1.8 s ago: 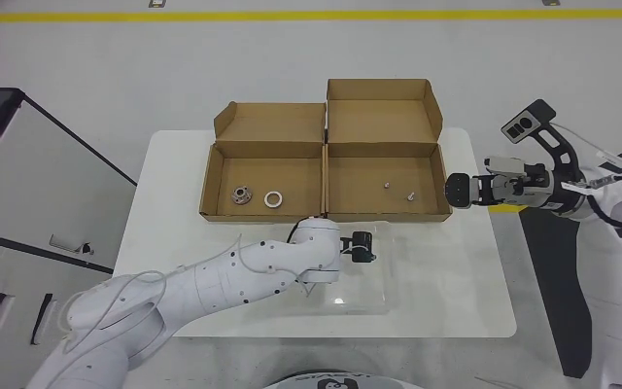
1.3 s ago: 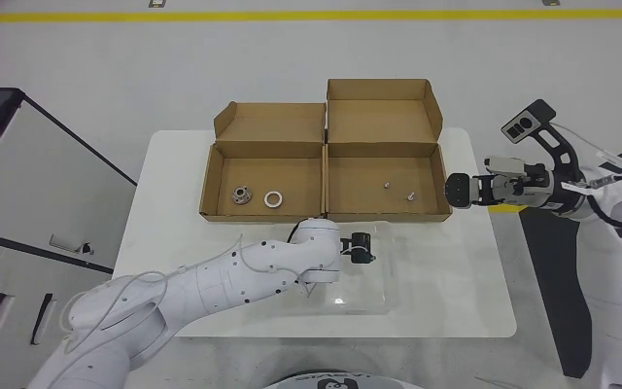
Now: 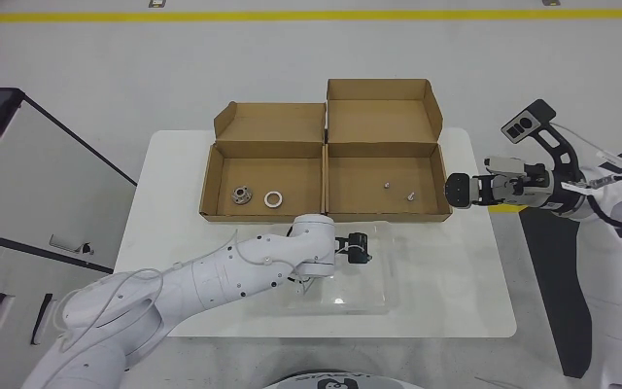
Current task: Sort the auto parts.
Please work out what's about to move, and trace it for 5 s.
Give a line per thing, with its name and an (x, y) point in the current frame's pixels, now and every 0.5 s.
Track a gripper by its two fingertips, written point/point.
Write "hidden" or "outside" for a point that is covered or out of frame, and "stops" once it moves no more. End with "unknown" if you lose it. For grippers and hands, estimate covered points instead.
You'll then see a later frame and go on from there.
silver metal ring: hidden hidden hidden hidden hidden hidden (348, 236) (358, 229) (344, 225) (327, 222) (312, 233)
robot's left gripper: (313, 246)/(312, 270) (313, 250)/(313, 267) (313, 251)/(313, 268) (313, 253)/(312, 268) (313, 258)/(313, 258) (322, 241)/(322, 242) (349, 225)/(349, 227) (360, 216)/(360, 217) (348, 202)/(348, 204) (331, 202)/(331, 203) (322, 211)/(322, 213)

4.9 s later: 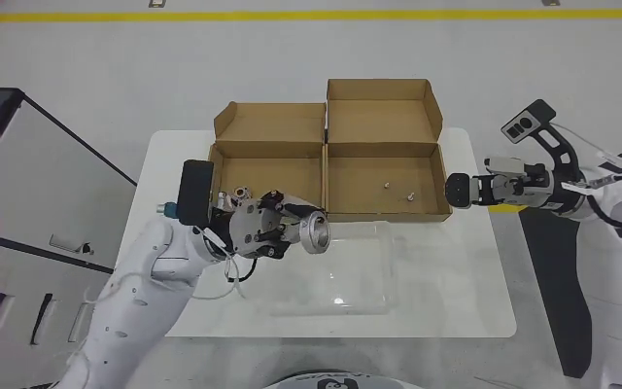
silver metal ring: (315, 232) (298, 235) (286, 237) (280, 237) (279, 236) (279, 236) (279, 236) (238, 217) (208, 215) (214, 219) (228, 222)
robot's left gripper: (320, 210)/(320, 212) (309, 207)/(309, 209) (292, 212)/(292, 214) (284, 208)/(284, 210) (284, 208)/(284, 210) (284, 208)/(284, 210) (284, 208)/(284, 210) (252, 190)/(252, 192) (198, 181)/(198, 183) (265, 196)/(265, 198) (199, 189)/(199, 191)

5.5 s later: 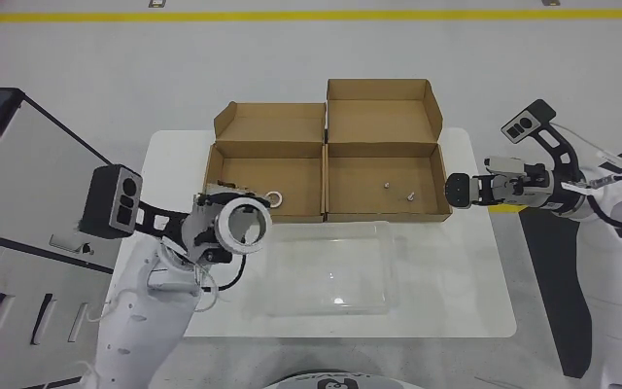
silver metal ring: (243, 226) (229, 220) (207, 213) (232, 207) (273, 198) (315, 189) (324, 175) (332, 161) (320, 171) (309, 179) (302, 187)
robot's left gripper: (247, 196)/(247, 198) (227, 189)/(226, 191) (211, 182)/(211, 184) (211, 182)/(211, 184) (258, 128)/(259, 130) (315, 170)/(315, 171) (341, 151)/(342, 152) (332, 150)/(332, 151) (320, 163)/(320, 164) (313, 170)/(313, 170) (303, 180)/(303, 181)

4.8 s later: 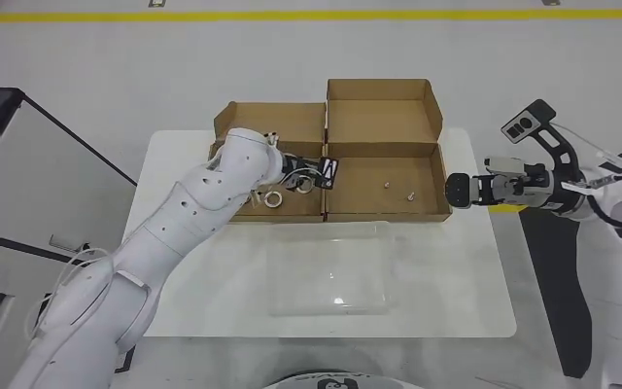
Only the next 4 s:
silver metal ring: (304, 184) (298, 193) stops
robot's left gripper: (307, 176)/(307, 177) (300, 185)/(300, 185) (301, 187)/(300, 188) (299, 188)/(299, 189) (301, 171)/(294, 202) (313, 151)/(304, 204) (318, 143)/(320, 205) (313, 140)/(324, 213) (298, 134)/(313, 215)

